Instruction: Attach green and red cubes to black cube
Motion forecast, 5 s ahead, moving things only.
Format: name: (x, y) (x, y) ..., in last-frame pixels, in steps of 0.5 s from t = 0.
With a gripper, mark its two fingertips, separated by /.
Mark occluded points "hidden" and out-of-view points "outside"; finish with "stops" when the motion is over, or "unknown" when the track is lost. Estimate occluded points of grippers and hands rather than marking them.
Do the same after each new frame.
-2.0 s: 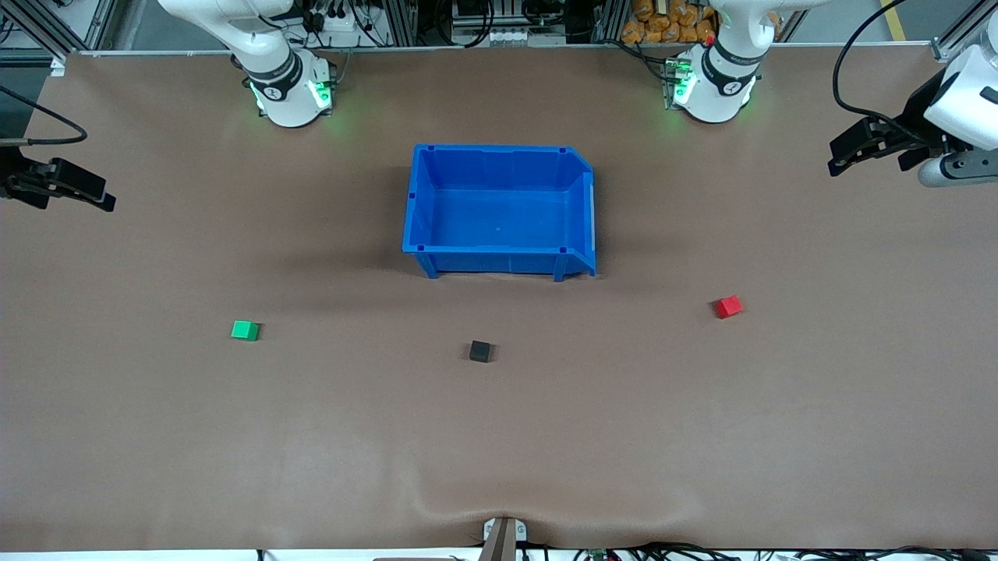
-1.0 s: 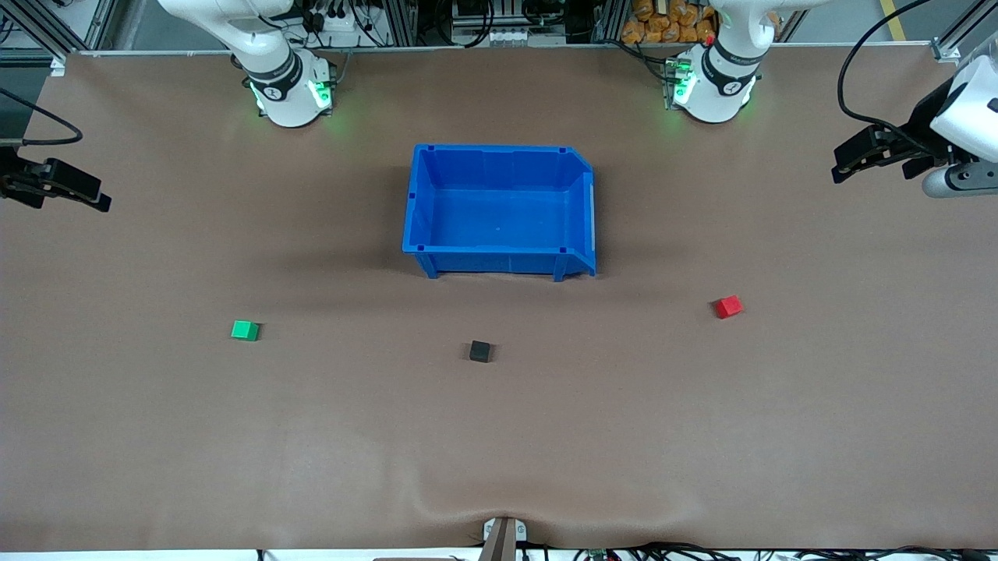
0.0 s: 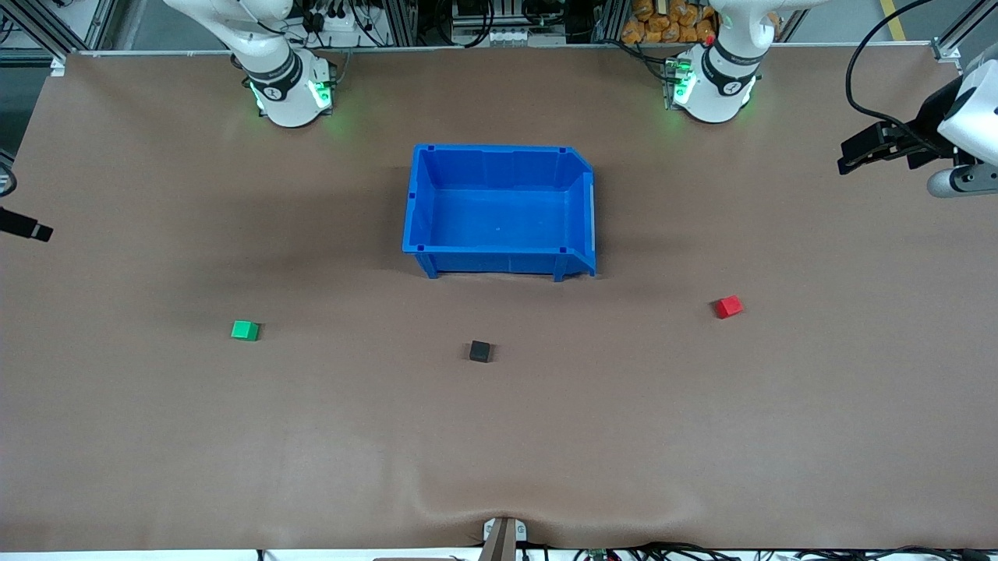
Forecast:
left gripper: (47, 240)/(53, 229) (91, 267)/(96, 257) (135, 295)/(138, 285) (146, 301)/(150, 291) (171, 301)/(174, 290) (193, 307)/(194, 297) (211, 336)/(214, 326) (218, 343)/(221, 333) (226, 356)/(229, 345) (246, 357)/(249, 346) (266, 348)/(267, 336)
right gripper: (839, 161)/(842, 173) (822, 194)/(825, 208) (806, 228)/(807, 242) (784, 260)/(786, 272) (760, 282)/(762, 294) (746, 288)/(749, 301) (735, 296)/(739, 310) (724, 308)/(727, 322) (710, 314)/(715, 329) stops

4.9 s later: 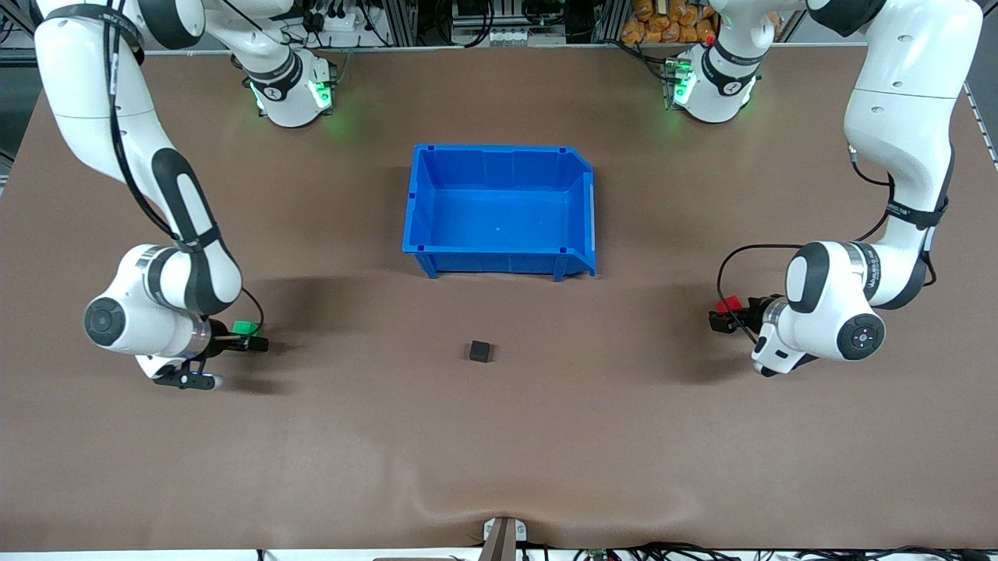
green cube: (245, 330) (245, 330) (245, 330) (244, 332) (243, 340) (256, 347) (322, 346) (398, 344) (436, 344) (455, 344) (461, 346)
red cube: (728, 307) (728, 307) (728, 307) (729, 307) (730, 308) (733, 314) (730, 320) (719, 326) (701, 331) (683, 334) (674, 336)
left gripper: (267, 351)/(268, 338) (262, 340)/(262, 327) (262, 335)/(264, 323) (255, 336)/(255, 323) (256, 341)/(255, 326) (270, 350)/(266, 332) (329, 353)/(328, 332) (399, 353)/(401, 331) (435, 355)/(439, 333) (453, 355)/(458, 333) (459, 356)/(464, 335)
right gripper: (709, 315)/(714, 329) (709, 312)/(714, 327) (717, 307)/(722, 326) (723, 303)/(726, 322) (726, 302)/(731, 322) (730, 306)/(734, 328) (730, 311)/(733, 334) (720, 316)/(722, 340) (703, 320)/(703, 345) (687, 323)/(684, 348) (679, 325)/(677, 349)

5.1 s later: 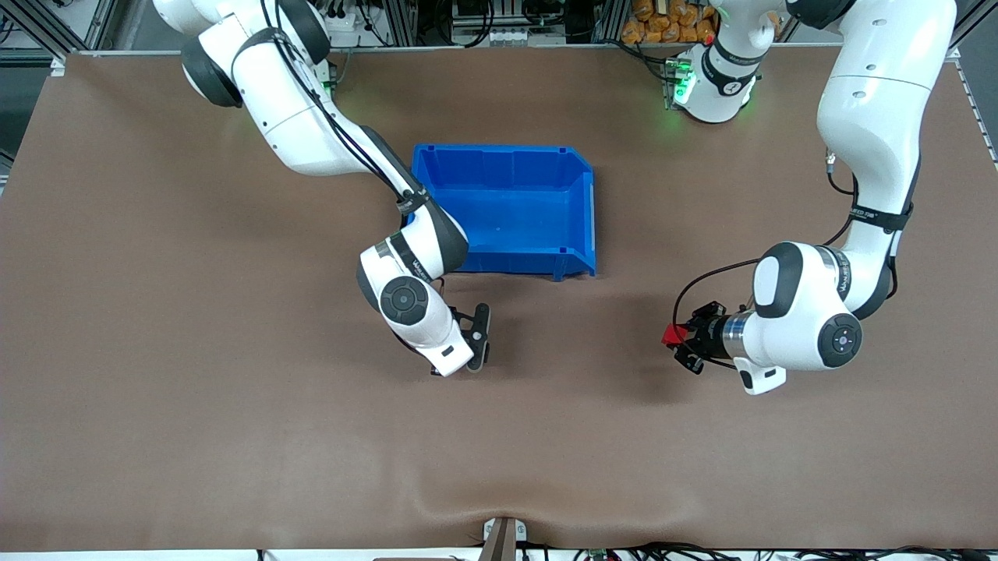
red cube: (674, 337) (671, 341) (671, 341) (665, 341) (651, 343) (630, 347) (609, 351) (581, 357) (546, 354) (535, 351) (526, 352)
left gripper: (460, 357)/(465, 335) (460, 358)/(465, 337) (455, 365)/(466, 333) (450, 374)/(466, 324) (405, 377)/(419, 325) (329, 373)/(332, 335) (252, 369)/(246, 346) (161, 309)/(153, 283) (111, 231)/(102, 202) (96, 189)/(85, 160) (104, 183)/(93, 153)
right gripper: (678, 326)/(677, 349) (675, 329)/(674, 354) (675, 329)/(674, 354) (670, 329)/(668, 354) (656, 331)/(654, 356) (635, 334)/(633, 359) (614, 338)/(612, 363) (586, 344)/(584, 368) (549, 341)/(548, 365) (539, 338)/(537, 362) (529, 340)/(528, 364)

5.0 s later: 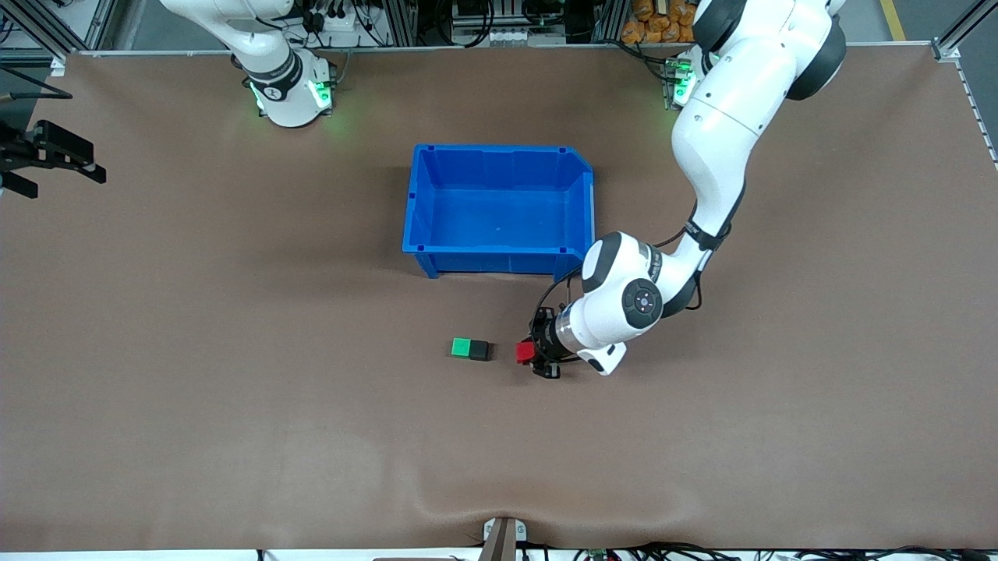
red cube: (526, 352) (510, 349) (500, 346) stops
left gripper: (104, 182)/(94, 153) (98, 182)/(87, 153) (103, 187)/(93, 157) (104, 191)/(96, 162) (100, 196)/(93, 170) (100, 198)/(95, 175) (97, 196)/(96, 176) (97, 195)/(99, 178) stops
right gripper: (529, 340)/(527, 365) (513, 338)/(512, 361) (503, 335)/(502, 359) (497, 336)/(497, 360) (502, 333)/(500, 365) (545, 323)/(536, 373) (658, 316)/(645, 359) (729, 310)/(741, 326) (778, 266)/(784, 279) (814, 225)/(818, 238) (830, 192)/(834, 204)

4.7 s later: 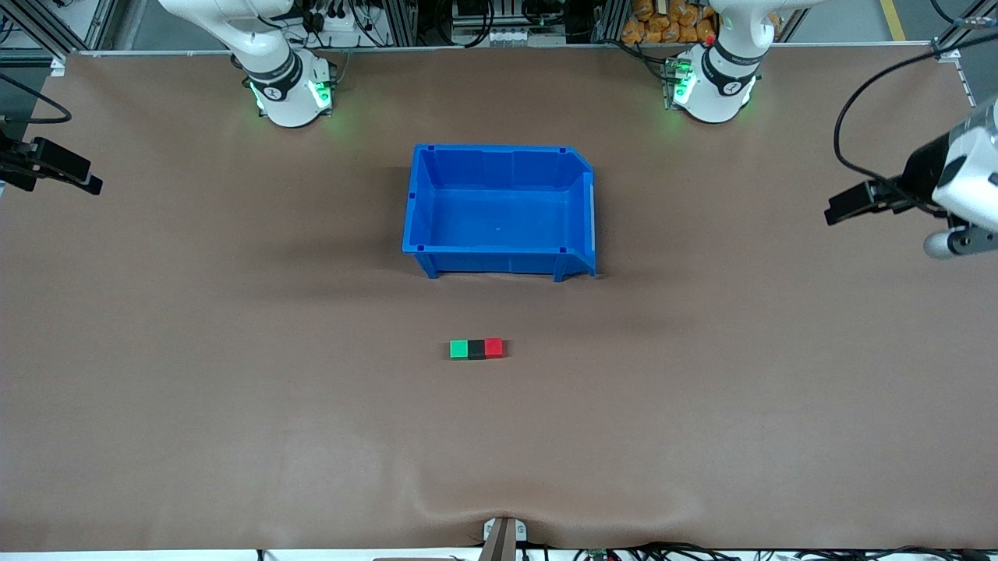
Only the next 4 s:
right gripper: (825, 212)/(828, 224) (833, 181)/(837, 194) (841, 155)/(845, 168) (842, 164)/(847, 176) (844, 173)/(849, 185) stops

